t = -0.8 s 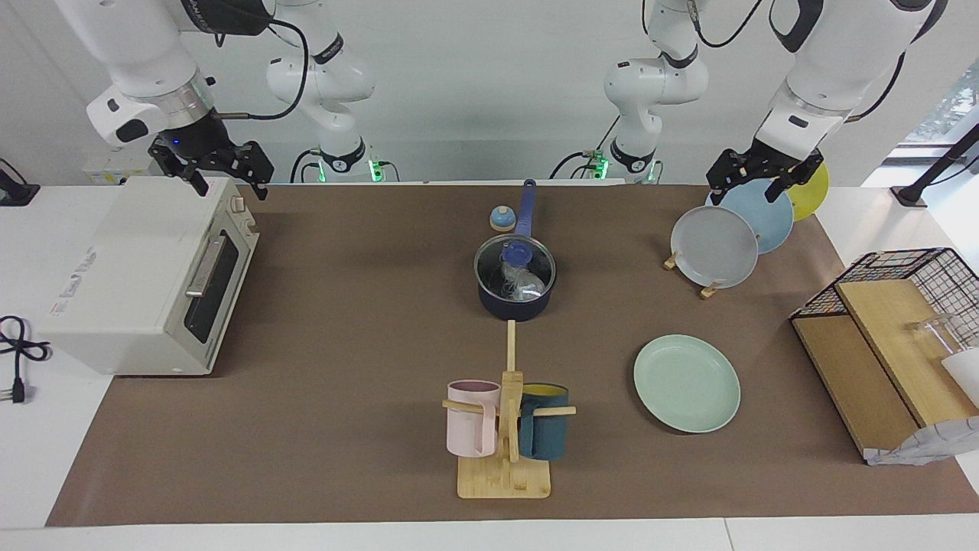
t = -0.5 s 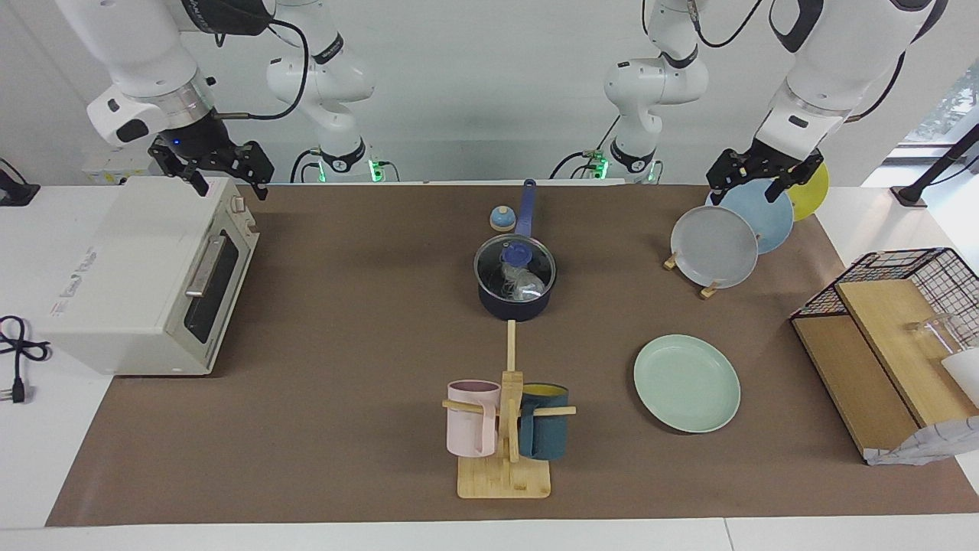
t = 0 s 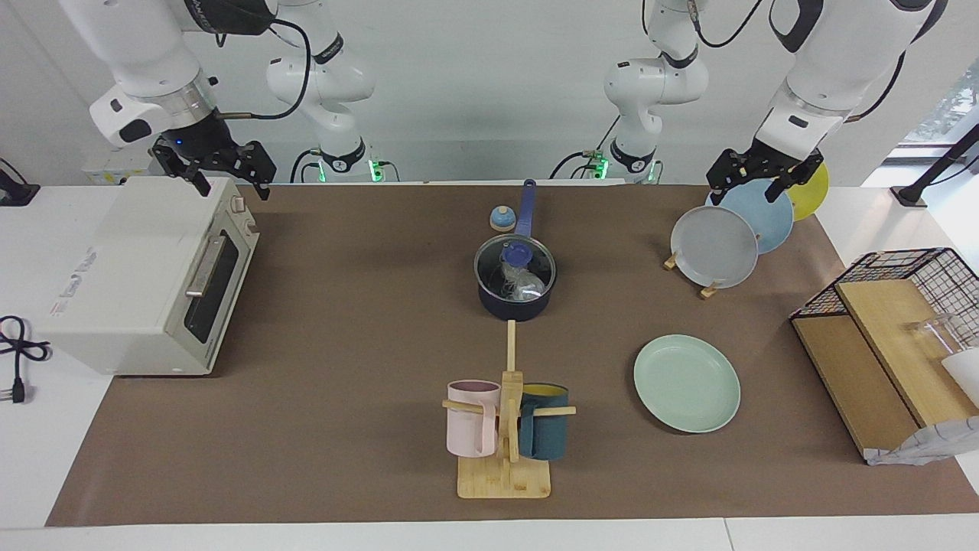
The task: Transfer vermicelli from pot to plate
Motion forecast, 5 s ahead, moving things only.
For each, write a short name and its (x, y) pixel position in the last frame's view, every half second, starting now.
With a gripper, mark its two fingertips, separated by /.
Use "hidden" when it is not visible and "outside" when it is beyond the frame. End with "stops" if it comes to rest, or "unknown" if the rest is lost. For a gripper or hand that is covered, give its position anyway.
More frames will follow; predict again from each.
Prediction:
glass lid with blue knob: (516, 268) (516, 268) (516, 268) (516, 268) (516, 268) (516, 268) (517, 269) (514, 268) (480, 273) (390, 290) (300, 315)
robot's left gripper: (719, 202)/(769, 198) (719, 202)/(769, 198) (719, 202)/(769, 198) (719, 202)/(769, 198) (719, 202)/(769, 198) (719, 202)/(769, 198) (719, 202)/(769, 198) (719, 202)/(769, 198) (718, 202)/(769, 198) (639, 221)/(688, 216) (516, 267)/(559, 265)
robot's right gripper: (224, 192)/(279, 195) (328, 204)/(381, 206) (438, 236)/(488, 238) (490, 235)/(537, 236) (500, 250)/(543, 251) (499, 250)/(541, 248) (502, 252)/(530, 250) (501, 252)/(529, 250) (471, 248)/(502, 247) (356, 268)/(391, 265) (259, 298)/(294, 293)

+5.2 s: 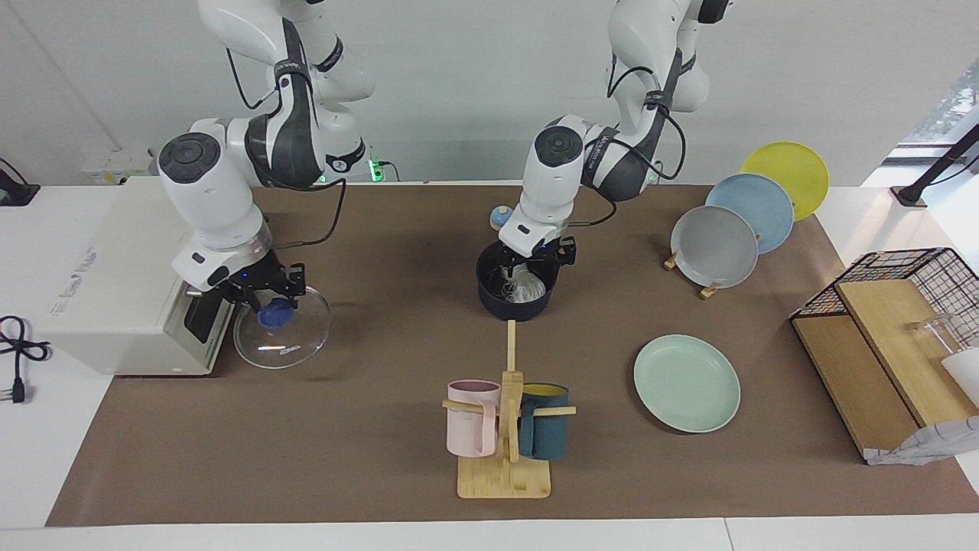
glass lid with blue knob: (281, 328) (293, 328) (302, 324) (308, 323) stops
white vermicelli bundle: (522, 283) (522, 283) (520, 285) (521, 287) (557, 268) (673, 312) (690, 367) (690, 383) stops
robot's left gripper: (510, 277)/(552, 275) (495, 278)/(535, 276) (489, 283)/(527, 282) (510, 289)/(519, 288) (557, 256)/(566, 255) (683, 306)/(691, 304) (699, 366)/(707, 365) (694, 382)/(709, 382) (711, 327)/(756, 325) (722, 219)/(772, 217) (710, 211)/(758, 208)
robot's right gripper: (258, 307)/(292, 303) (273, 310)/(304, 307) (280, 305)/(310, 302) (288, 305)/(317, 302) (291, 305)/(320, 302) (295, 304)/(317, 302) (282, 302)/(326, 298) (276, 296)/(322, 292) (241, 250)/(293, 247) (217, 195)/(272, 194) (205, 203)/(261, 203)

